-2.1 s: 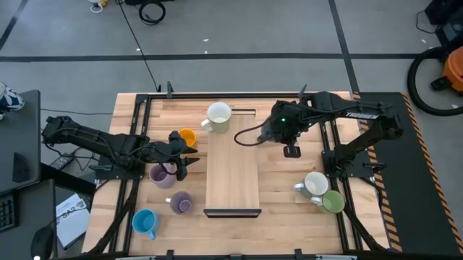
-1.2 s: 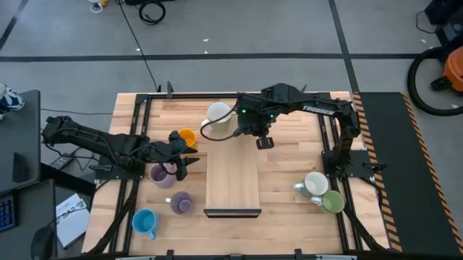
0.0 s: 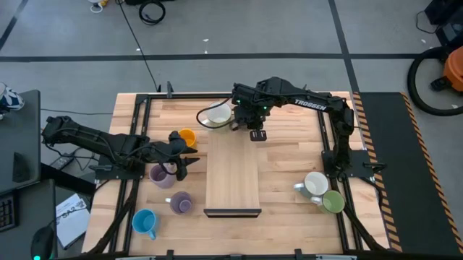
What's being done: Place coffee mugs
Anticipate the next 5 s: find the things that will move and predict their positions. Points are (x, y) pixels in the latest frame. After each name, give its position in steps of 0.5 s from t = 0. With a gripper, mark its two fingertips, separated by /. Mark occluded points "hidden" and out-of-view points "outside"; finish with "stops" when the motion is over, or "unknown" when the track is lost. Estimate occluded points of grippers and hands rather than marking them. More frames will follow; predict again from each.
robot's left gripper: (198, 152)/(199, 158) (198, 152)/(199, 158) (198, 152)/(199, 158) (198, 152)/(199, 158) (198, 152)/(199, 158) (198, 152)/(199, 158) (198, 152)/(199, 158) (199, 150)/(201, 155) (193, 132)/(197, 137) (174, 123)/(179, 127) (174, 128)/(179, 131)
robot's right gripper: (249, 130)/(249, 126) (247, 129)/(247, 126) (246, 130)/(245, 124) (245, 130)/(244, 123) (245, 130)/(244, 122) (249, 126)/(248, 118) (266, 116)/(265, 108) (280, 129)/(279, 120) (283, 141)/(283, 133) stops

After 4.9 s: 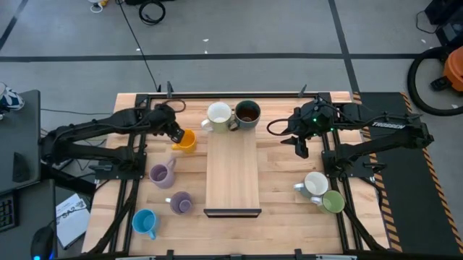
yellow mug: (185, 140) (185, 140) (185, 140) (185, 141) (182, 139) (184, 136) (189, 154) (212, 155) (218, 149) (218, 143) (217, 143)
robot's left gripper: (173, 125)/(178, 128) (176, 133)/(180, 136) (177, 135)/(181, 138) (180, 137)/(180, 137) (178, 134)/(178, 134) (178, 129)/(179, 130) (182, 148)/(182, 148) (202, 149)/(203, 149) (208, 144)/(208, 144) (207, 138)/(208, 138) (207, 138)/(208, 139)

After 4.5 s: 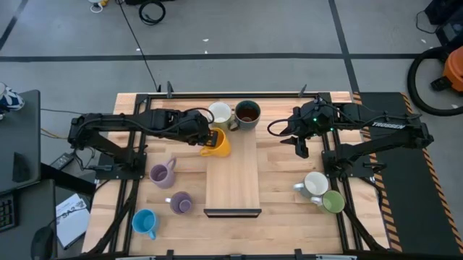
robot's left gripper: (207, 138)/(208, 138) (207, 138)/(208, 139) (207, 138)/(208, 139) (206, 138)/(210, 139) (209, 136)/(213, 137) (206, 137)/(209, 137) (219, 169)/(221, 172) (231, 171)/(233, 173) (233, 161)/(236, 163) (228, 169)/(230, 172) (199, 153)/(202, 156)
robot's right gripper: (280, 143)/(280, 135) (280, 143)/(280, 135) (280, 143)/(280, 135) (280, 143)/(280, 135) (280, 143)/(280, 135) (281, 143)/(280, 135) (281, 143)/(280, 135) (280, 143)/(280, 135) (280, 143)/(280, 135) (278, 147)/(277, 139) (259, 159)/(257, 152)

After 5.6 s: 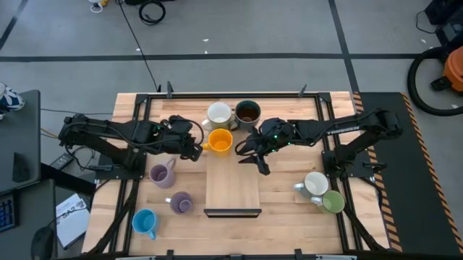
robot's right gripper: (239, 163)/(237, 155) (233, 155)/(232, 147) (231, 145)/(232, 137) (231, 147)/(232, 139) (238, 147)/(239, 138) (284, 165)/(281, 158) (306, 171)/(306, 165) (319, 168)/(321, 162) (315, 171)/(316, 164) (313, 173)/(313, 165) (312, 176)/(311, 168)

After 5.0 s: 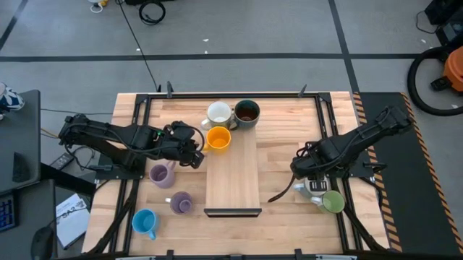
pale blue mug with white interior: (313, 186) (313, 186) (312, 184) (310, 183) (304, 176) (302, 172) stops
robot's right gripper: (312, 176)/(311, 168) (311, 177)/(310, 169) (308, 177)/(307, 173) (305, 174)/(304, 172) (299, 167)/(298, 166) (298, 165)/(295, 163) (297, 167)/(292, 163) (297, 167)/(293, 162) (297, 163)/(295, 156) (312, 159)/(315, 153) (315, 166)/(318, 161)

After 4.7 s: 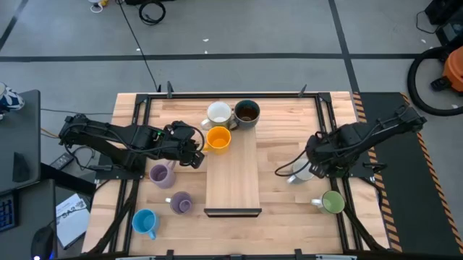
pale blue mug with white interior: (302, 172) (300, 172) (300, 172) (300, 172) (301, 175) (302, 178) (301, 173) (297, 165) (286, 154) (267, 142) (255, 138)
robot's left gripper: (196, 142)/(199, 144) (196, 142)/(199, 144) (196, 142)/(199, 144) (196, 142)/(199, 144) (196, 142)/(199, 144) (178, 147)/(180, 151) (177, 157)/(178, 160) (179, 154)/(180, 157) stops
robot's right gripper: (317, 162)/(320, 157) (315, 166)/(318, 161) (315, 169)/(319, 165) (314, 170)/(319, 167) (312, 172)/(317, 168) (311, 172)/(313, 171) (310, 168)/(311, 168) (305, 163)/(306, 162) (300, 149)/(301, 148) (276, 135)/(277, 134) (264, 131)/(265, 130)

